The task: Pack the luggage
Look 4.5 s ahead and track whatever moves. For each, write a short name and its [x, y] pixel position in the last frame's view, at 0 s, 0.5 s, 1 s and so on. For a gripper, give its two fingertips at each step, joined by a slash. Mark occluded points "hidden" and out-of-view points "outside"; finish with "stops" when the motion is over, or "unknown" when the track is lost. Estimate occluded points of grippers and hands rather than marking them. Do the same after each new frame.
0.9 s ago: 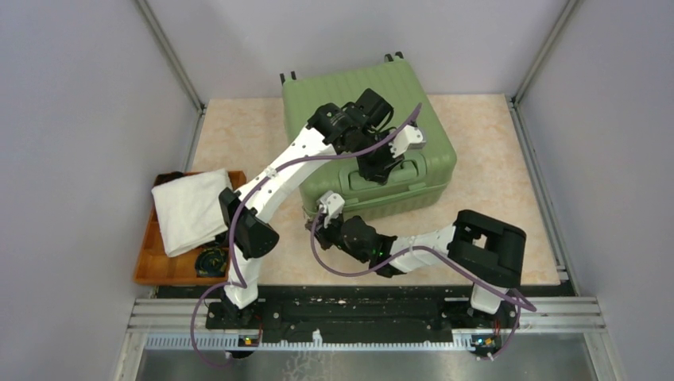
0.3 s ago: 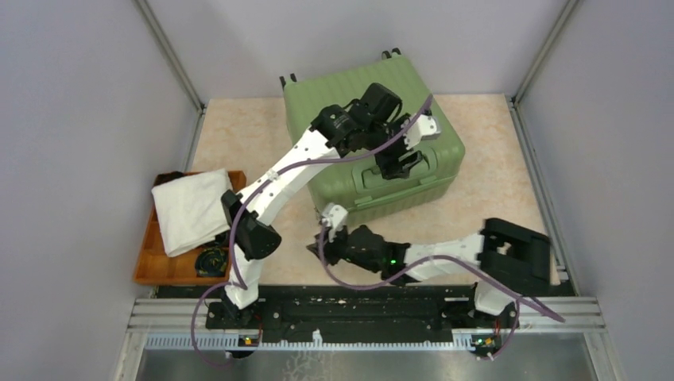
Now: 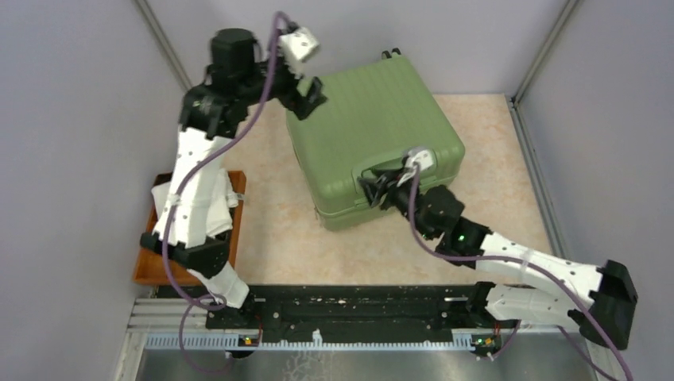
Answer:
green hard-shell suitcase: [373, 140] [373, 140] [371, 141] [365, 145] [359, 148] stops
robot's left gripper: [306, 70]/[329, 99] [233, 131]/[259, 143] [257, 141]/[278, 150] [266, 131]/[287, 139] [256, 149]/[278, 157] [268, 183]/[288, 192] [261, 167]/[283, 174] [255, 180]/[278, 185] stops
robot's right gripper: [359, 176]/[373, 170] [467, 122]/[483, 127] [459, 121]/[470, 124] [429, 151]/[440, 151] [463, 161]/[486, 169] [471, 185]/[495, 195] [464, 185]/[494, 194] [464, 179]/[494, 187] stops

